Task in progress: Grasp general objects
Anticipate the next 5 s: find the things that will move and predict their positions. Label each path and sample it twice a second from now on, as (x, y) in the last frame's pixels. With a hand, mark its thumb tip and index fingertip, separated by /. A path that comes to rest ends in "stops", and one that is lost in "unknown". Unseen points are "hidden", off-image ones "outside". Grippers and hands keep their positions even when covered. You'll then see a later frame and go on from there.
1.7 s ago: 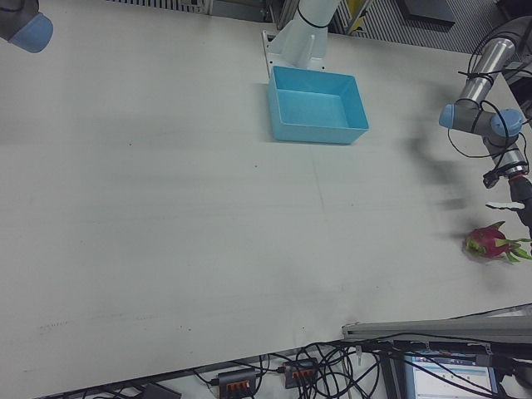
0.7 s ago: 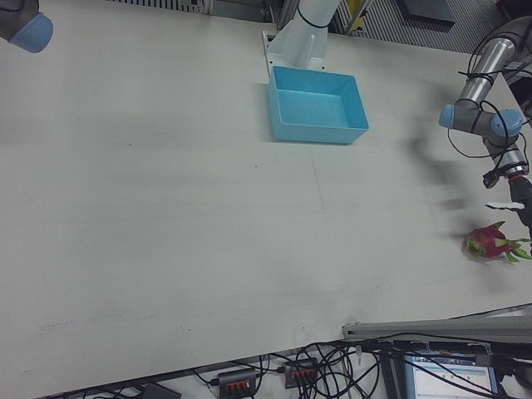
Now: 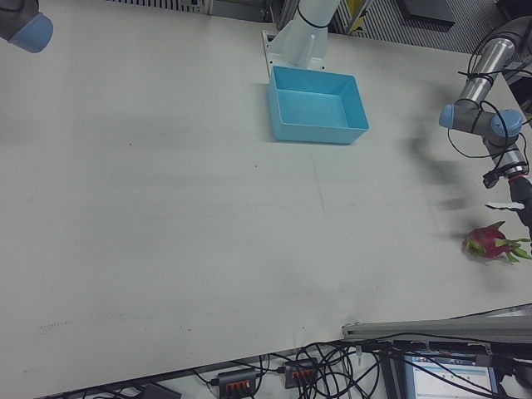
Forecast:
five-fingered robot hand: (486, 205)/(530, 253) (486, 205)/(530, 253) (488, 204)/(530, 251) (493, 199)/(530, 248) (494, 202)/(530, 258) (495, 205)/(530, 268) (482, 204)/(519, 264) (462, 203)/(502, 254) (463, 210)/(504, 259) (464, 217)/(506, 264) (464, 221)/(507, 267)

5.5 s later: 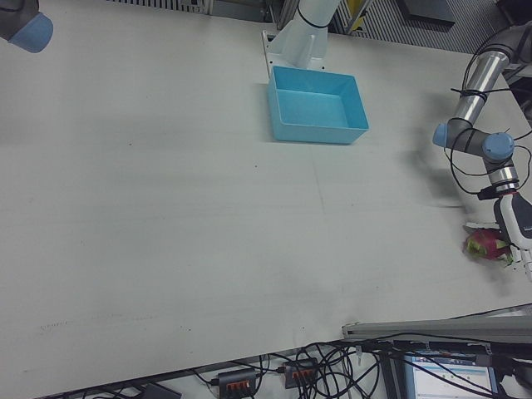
pink dragon fruit: (493, 245) (493, 247) (494, 247) (498, 244) (502, 241) (501, 227) (493, 199) (485, 171) (456, 135) (420, 97) (391, 70)
five-fingered robot hand: (465, 224)/(508, 268) (465, 224)/(503, 264) (466, 224)/(500, 261) (471, 224)/(502, 257) (475, 223)/(504, 254) (478, 206)/(500, 241) (478, 168)/(490, 215) (478, 129)/(479, 189) (459, 96)/(449, 148) (435, 65)/(412, 104) (413, 43)/(382, 72)

